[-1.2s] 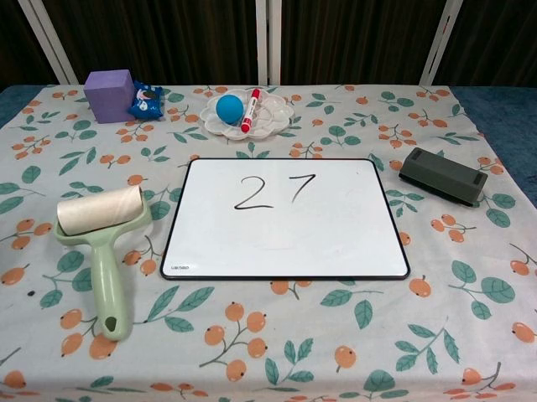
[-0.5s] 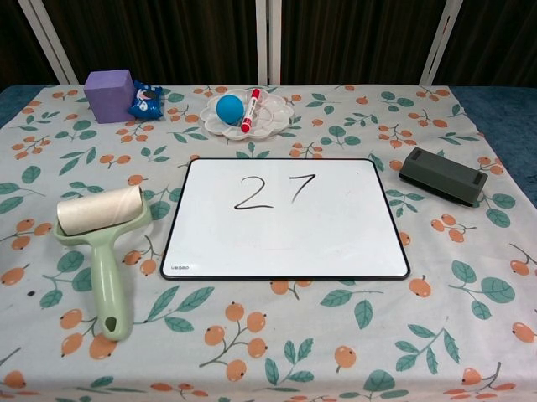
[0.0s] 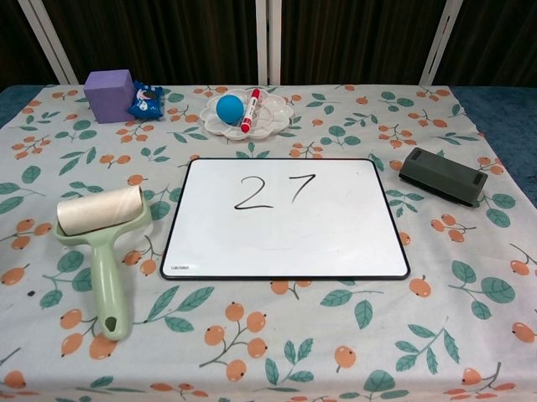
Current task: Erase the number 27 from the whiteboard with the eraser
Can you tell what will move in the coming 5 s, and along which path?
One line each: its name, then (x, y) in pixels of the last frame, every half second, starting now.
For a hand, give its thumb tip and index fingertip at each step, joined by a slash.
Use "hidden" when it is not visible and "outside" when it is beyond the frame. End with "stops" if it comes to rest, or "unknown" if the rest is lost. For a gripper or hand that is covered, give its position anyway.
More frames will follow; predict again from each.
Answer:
dark grey whiteboard eraser: (443, 177) (443, 177) (443, 177) (443, 177) (442, 176) (438, 168) (415, 160) (370, 185) (326, 209) (285, 193) (242, 174)
five-fingered robot hand: outside (471, 186)/(453, 109) (449, 189)/(439, 126) (444, 190)/(433, 139) (444, 189)/(434, 151) (441, 182)/(431, 147) (428, 177)/(403, 139) (389, 203)/(351, 165) (340, 224)/(307, 190) (298, 209)/(269, 174) (253, 189)/(227, 156)

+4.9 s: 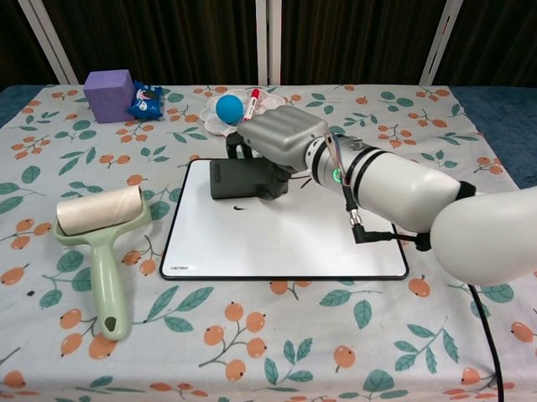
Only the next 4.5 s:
dark grey whiteboard eraser: (248, 178) (235, 182) (233, 202) (263, 209) (310, 157) (291, 172) (262, 223) (400, 161) (474, 173) (484, 182)
five-fingered robot hand: (258, 193)/(232, 159) (248, 196)/(219, 164) (250, 216)/(215, 183) (281, 222)/(246, 190) (320, 172)/(292, 140) (304, 187)/(274, 154) (281, 237)/(237, 203) (415, 178)/(379, 139) (493, 188)/(454, 152) (509, 195)/(451, 122)

